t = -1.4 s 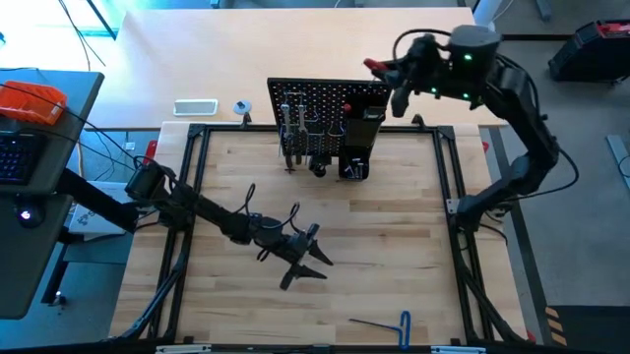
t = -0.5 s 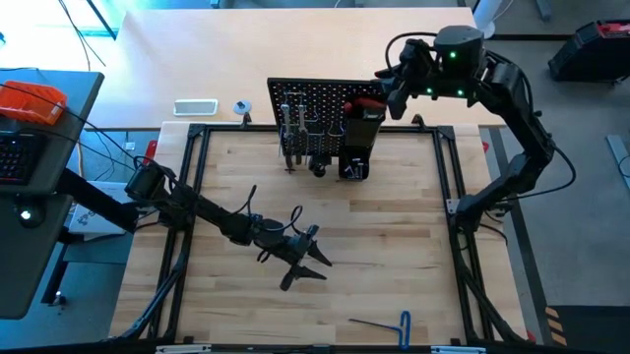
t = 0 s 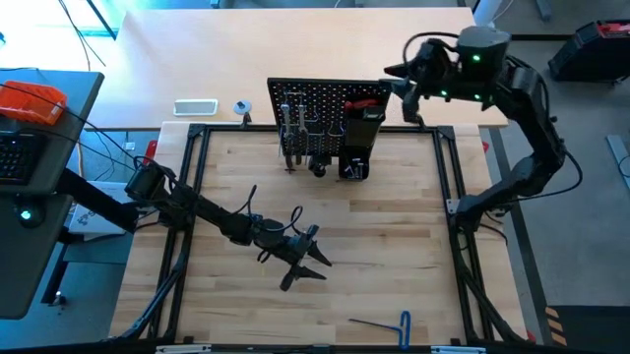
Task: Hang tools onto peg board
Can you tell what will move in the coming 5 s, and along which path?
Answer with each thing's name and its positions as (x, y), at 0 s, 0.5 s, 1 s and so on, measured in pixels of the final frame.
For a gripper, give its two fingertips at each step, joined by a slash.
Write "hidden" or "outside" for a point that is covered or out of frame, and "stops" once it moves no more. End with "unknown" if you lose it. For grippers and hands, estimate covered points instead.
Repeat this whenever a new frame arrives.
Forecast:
robot's right gripper: (377, 83)/(382, 74) (401, 131)/(403, 120) (410, 199)/(410, 187) (391, 266)/(390, 254) (382, 288)/(382, 277) (366, 246)/(370, 238) (358, 235)/(363, 230) (357, 243)/(361, 242) (354, 233)/(359, 233) (351, 236)/(356, 236) (350, 238)/(355, 238)

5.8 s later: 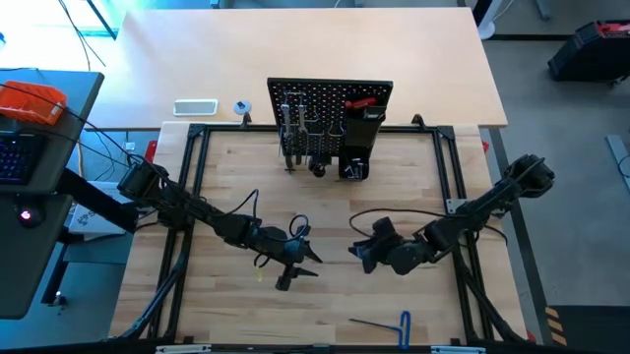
blue T-handle hex key: (392, 327) (392, 327) (392, 327) (392, 327) (392, 327) (392, 327) (392, 327) (391, 322) (389, 315) (387, 310) (385, 311)
robot's left gripper: (322, 263)/(318, 275) (322, 263)/(318, 275) (322, 263)/(318, 275) (322, 263)/(319, 275) (329, 262)/(326, 274) (328, 267)/(323, 279) (333, 271)/(329, 282) (344, 281)/(339, 293) (348, 291)/(343, 303) (355, 295)/(350, 306) (361, 296)/(356, 308)
robot's right gripper: (349, 248)/(353, 245) (342, 245)/(345, 237) (337, 233)/(338, 223) (336, 224)/(336, 214) (369, 279)/(367, 269) (383, 324)/(381, 314) (392, 338)/(391, 327) (393, 321)/(393, 320) (390, 304)/(390, 304) (392, 313)/(392, 313) (392, 315)/(393, 306)

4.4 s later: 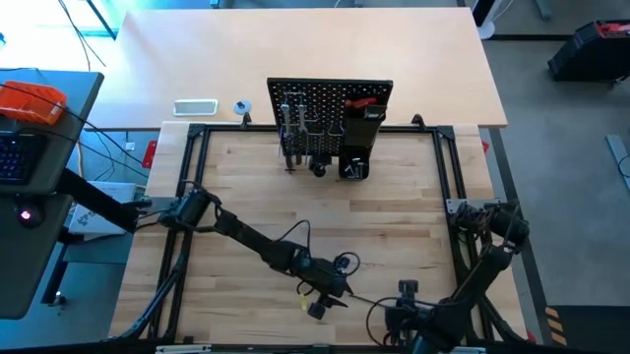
blue T-handle hex key: (388, 310) (386, 311) (382, 310) (374, 303) (371, 298) (374, 298) (370, 295) (358, 289) (349, 285) stops
robot's left gripper: (353, 295)/(348, 306) (360, 296)/(355, 307) (359, 297)/(355, 308) (357, 300)/(352, 311) (356, 291)/(352, 302) (354, 288)/(350, 299) (353, 286)/(349, 297) (353, 284)/(350, 293) stops
robot's right gripper: (391, 308)/(391, 308) (393, 315)/(394, 307) (389, 309)/(389, 308) (382, 299)/(382, 299) (375, 295)/(375, 295) (397, 308)/(397, 308) (391, 308)/(392, 301) (368, 289)/(369, 288) (367, 294)/(368, 292) (372, 300)/(376, 291) (360, 290)/(368, 285)

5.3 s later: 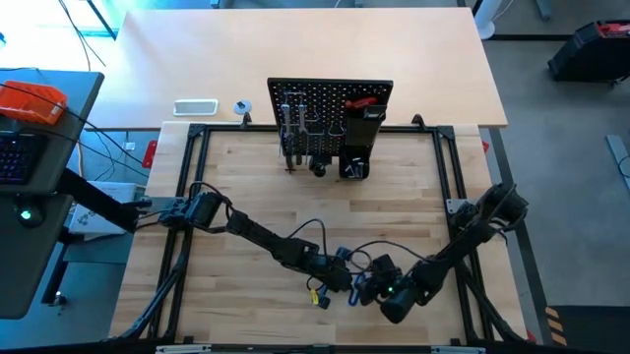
robot's left gripper: (349, 287)/(349, 287) (349, 282)/(348, 285) (335, 272)/(331, 279) (337, 274)/(333, 282) (342, 281)/(340, 286) (345, 282)/(344, 282) (350, 282)/(350, 282) (349, 279)/(349, 280) (340, 270)/(338, 275) (333, 275)/(328, 286) (331, 281)/(327, 289)
robot's right gripper: (355, 284)/(363, 280) (357, 288)/(365, 283) (359, 291)/(367, 286) (356, 287)/(364, 283) (352, 286)/(360, 284) (351, 285)/(360, 284) (350, 279)/(357, 278) (351, 276)/(352, 276) (352, 283)/(352, 283) (344, 291)/(344, 291) (343, 282)/(343, 281)

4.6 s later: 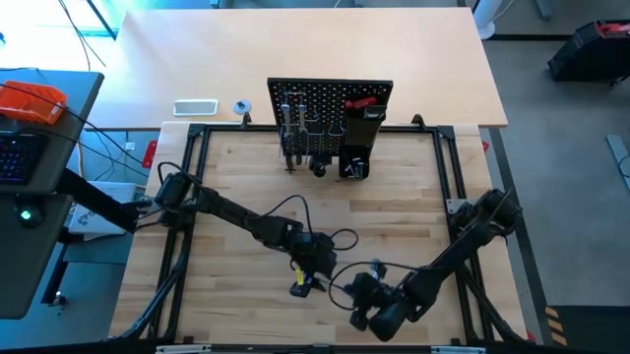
blue T-handle hex key: (354, 290) (353, 288) (353, 286) (355, 277) (357, 266) (359, 259) (355, 264) (352, 270) (349, 274) (350, 275) (356, 273)
robot's left gripper: (331, 280)/(326, 290) (331, 281)/(328, 288) (329, 283)/(329, 283) (326, 281)/(326, 281) (334, 262)/(334, 262) (351, 254)/(351, 254) (362, 270)/(362, 270) (360, 274)/(360, 274) (360, 278)/(360, 278) (360, 279)/(360, 279) (362, 274)/(359, 283)
robot's right gripper: (344, 289)/(344, 288) (343, 282)/(343, 282) (344, 284)/(344, 283) (346, 284)/(347, 281) (362, 280)/(365, 271) (376, 274)/(381, 263) (375, 274)/(381, 263) (366, 275)/(371, 265) (347, 275)/(351, 265) (351, 273)/(351, 272) (355, 274)/(355, 274)

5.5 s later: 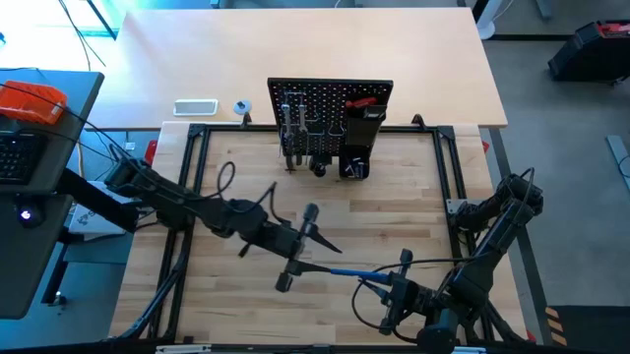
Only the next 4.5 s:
blue T-handle hex key: (360, 275) (350, 265) (350, 263) (348, 260) (340, 253) (336, 211) (332, 170) (328, 129) (323, 130) (319, 131)
robot's left gripper: (343, 255)/(337, 272) (341, 251)/(337, 269) (341, 247)/(338, 263) (340, 253)/(339, 257) (334, 247)/(334, 248) (313, 194)/(313, 195) (322, 150)/(323, 151) (322, 129)/(323, 130) (320, 121)/(320, 122) (309, 131)/(309, 132)
robot's right gripper: (359, 276)/(360, 276) (354, 270)/(354, 270) (355, 266)/(355, 266) (354, 264)/(354, 264) (356, 258)/(357, 255) (359, 265)/(366, 251) (362, 269)/(368, 256) (364, 270)/(369, 256) (366, 268)/(372, 254) (365, 264)/(371, 250)

